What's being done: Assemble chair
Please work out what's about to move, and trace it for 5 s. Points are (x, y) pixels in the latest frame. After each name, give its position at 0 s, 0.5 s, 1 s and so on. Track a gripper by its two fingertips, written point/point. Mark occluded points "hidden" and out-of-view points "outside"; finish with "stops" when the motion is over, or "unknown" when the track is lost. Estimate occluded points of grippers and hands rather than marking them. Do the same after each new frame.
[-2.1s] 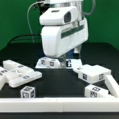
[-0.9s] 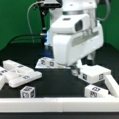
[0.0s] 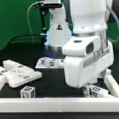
white chair leg with threaded end: (99, 94) (97, 93) (89, 85) (71, 69) (65, 65) (57, 61) (54, 67) (54, 68) (54, 69) (55, 70) (55, 70)
gripper: (89, 94)/(100, 85) (90, 96)/(97, 90) (80, 84)/(85, 80) (64, 69)/(67, 66) (60, 61)/(58, 59) (57, 61)/(51, 59) (55, 68)/(48, 67) (56, 70)/(49, 68) (57, 71)/(50, 69) (58, 71)/(48, 68) (64, 63)/(53, 58)

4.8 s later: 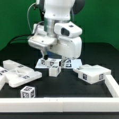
white chair seat with two pegs: (93, 73) (93, 73) (93, 73) (93, 73) (93, 73) (95, 74) (96, 74) (96, 74) (84, 65) (80, 63) (87, 69)
gripper: (59, 66)/(46, 61) (70, 64)/(62, 58) (67, 62)/(69, 57) (69, 61)/(78, 57) (77, 66)/(91, 63) (77, 69)/(90, 65) (84, 69)/(91, 66) (83, 68)/(90, 66) (64, 58)/(68, 55) (66, 61)/(65, 58) (73, 68)/(68, 63)

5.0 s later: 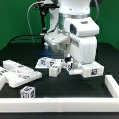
white chair seat with two pegs: (87, 69) (78, 68) (75, 69) (79, 72) (81, 73) stops
gripper: (73, 68)/(68, 63) (75, 71)/(65, 68) (74, 72)/(63, 70) (86, 76)/(75, 76) (87, 76)/(71, 74) (87, 72)/(71, 64) (85, 74)/(74, 64) (77, 74)/(78, 64) (73, 74)/(83, 66) (69, 74)/(87, 69) (65, 76)/(86, 75)

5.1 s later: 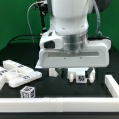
white chair seat with two pegs: (81, 73) (81, 73) (81, 73) (81, 73) (81, 73) (81, 73) (81, 73) (81, 73) (81, 73) (82, 73) (83, 71)
gripper: (64, 77)/(85, 77) (64, 79)/(84, 79) (60, 80)/(79, 79) (69, 77)/(89, 76) (64, 77)/(83, 76) (59, 74)/(79, 73) (62, 80)/(81, 79) (62, 80)/(81, 79) (63, 81)/(82, 80) (64, 82)/(82, 81) (71, 82)/(75, 81)

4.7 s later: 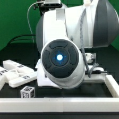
white chair seat with two pegs: (82, 73) (84, 70) (87, 68) (89, 71) (91, 74) (90, 72) (90, 74) (91, 79) (96, 83) (98, 85) (98, 85)
gripper: (66, 82)/(80, 81) (72, 81)/(75, 81) (76, 70)/(79, 70) (76, 56)/(79, 55) (78, 61)/(81, 61) (75, 51)/(78, 51) (76, 54)/(80, 54) (76, 60)/(79, 59) (85, 65)/(88, 64) (85, 65)/(88, 64) (80, 69)/(103, 65)

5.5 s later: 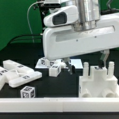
white chair seat with two pegs: (98, 85) (98, 85) (98, 85) (98, 85) (98, 85) (98, 85) (98, 85) (96, 75) (93, 70) (92, 79) (94, 84)
gripper: (75, 73)/(99, 68) (79, 81)/(105, 78) (79, 81)/(104, 77) (72, 89)/(97, 87) (72, 91)/(96, 89) (72, 94)/(95, 92) (80, 93)/(83, 93) (81, 85)/(82, 85) (74, 73)/(75, 73) (73, 82)/(74, 82) (78, 89)/(79, 89)

